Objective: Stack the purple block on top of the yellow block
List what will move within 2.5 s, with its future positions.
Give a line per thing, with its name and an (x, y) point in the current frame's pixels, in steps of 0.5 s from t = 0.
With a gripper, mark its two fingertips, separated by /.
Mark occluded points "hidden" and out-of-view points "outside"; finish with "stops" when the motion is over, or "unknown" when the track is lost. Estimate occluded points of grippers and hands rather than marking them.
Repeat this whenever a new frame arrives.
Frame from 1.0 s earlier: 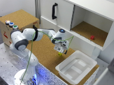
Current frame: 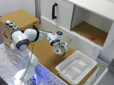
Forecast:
gripper: (61, 50)/(59, 49) (61, 51)/(59, 50) (63, 52)/(58, 49) (65, 49)/(59, 47) (64, 46)/(58, 43) (64, 45)/(58, 42)

